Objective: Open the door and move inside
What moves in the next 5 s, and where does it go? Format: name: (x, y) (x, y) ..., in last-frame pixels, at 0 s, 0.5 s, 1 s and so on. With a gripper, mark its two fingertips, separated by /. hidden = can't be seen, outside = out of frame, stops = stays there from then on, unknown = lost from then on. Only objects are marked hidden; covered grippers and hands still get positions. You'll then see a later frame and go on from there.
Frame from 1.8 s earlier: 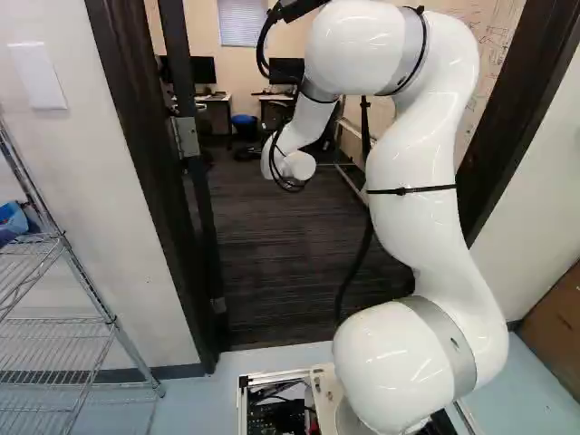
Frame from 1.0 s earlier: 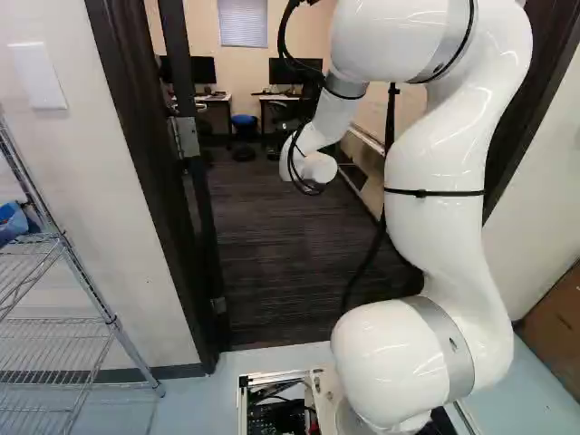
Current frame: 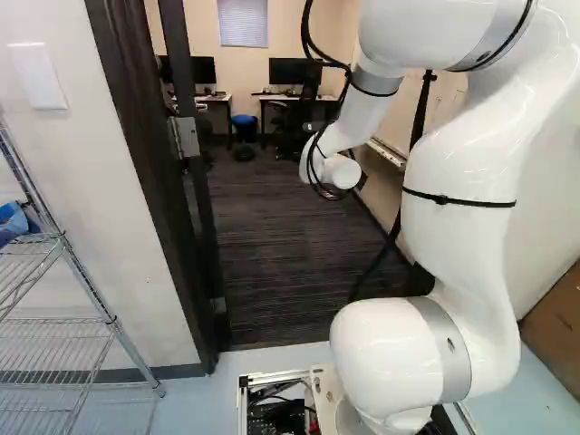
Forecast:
robot's right gripper: (297, 154)/(328, 153) (297, 155)/(328, 154) (297, 160)/(330, 159) (298, 171)/(333, 170) (299, 184)/(336, 183) (300, 194)/(339, 192) stops

